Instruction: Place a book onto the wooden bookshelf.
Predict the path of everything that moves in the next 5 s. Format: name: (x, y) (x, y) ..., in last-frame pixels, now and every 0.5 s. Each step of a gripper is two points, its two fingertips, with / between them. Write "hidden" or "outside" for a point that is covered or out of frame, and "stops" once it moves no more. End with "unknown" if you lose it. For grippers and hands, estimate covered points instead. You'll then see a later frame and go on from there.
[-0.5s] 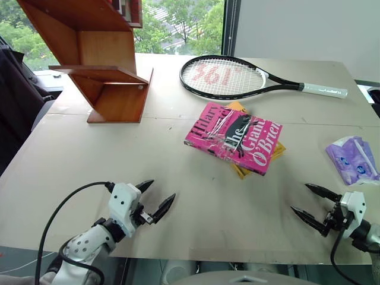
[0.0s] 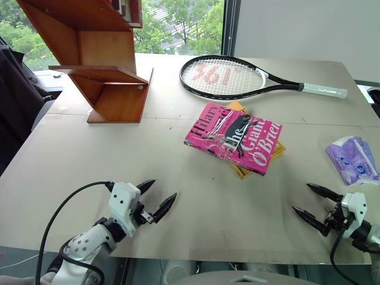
pink hardcover book: (235, 137) (235, 137) (235, 137) (237, 137) (240, 137) (234, 114) (226, 86) (216, 49) (161, 31) (108, 11) (110, 27)
left gripper: (156, 180)/(177, 192) (174, 166)/(187, 170) (192, 153)/(197, 148) (208, 148)/(212, 140) (224, 149)/(229, 139) (218, 127)/(218, 116) (209, 101)/(203, 90) (196, 66)/(185, 55) (142, 47)/(129, 31) (85, 24)/(70, 4) (87, 37)/(78, 21)
right gripper: (306, 183)/(292, 206) (317, 182)/(303, 209) (328, 180)/(314, 211) (329, 179)/(314, 211) (327, 177)/(311, 208) (323, 165)/(307, 195) (318, 149)/(303, 179) (314, 130)/(301, 160) (307, 116)/(297, 145) (299, 102)/(293, 129) (297, 106)/(289, 133)

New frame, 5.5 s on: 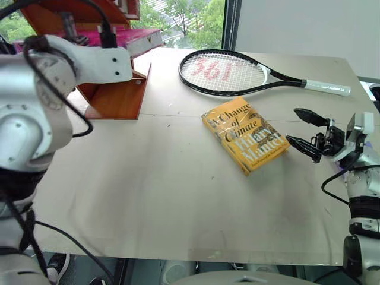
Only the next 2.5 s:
pink hardcover book: (112, 43) (108, 39) (102, 26) (103, 39) (106, 51) (108, 55)
left gripper: (89, 51)/(87, 37) (90, 45)/(90, 31) (86, 29)/(88, 15) (88, 42)/(90, 28) (92, 55)/(94, 41) (92, 60)/(94, 43)

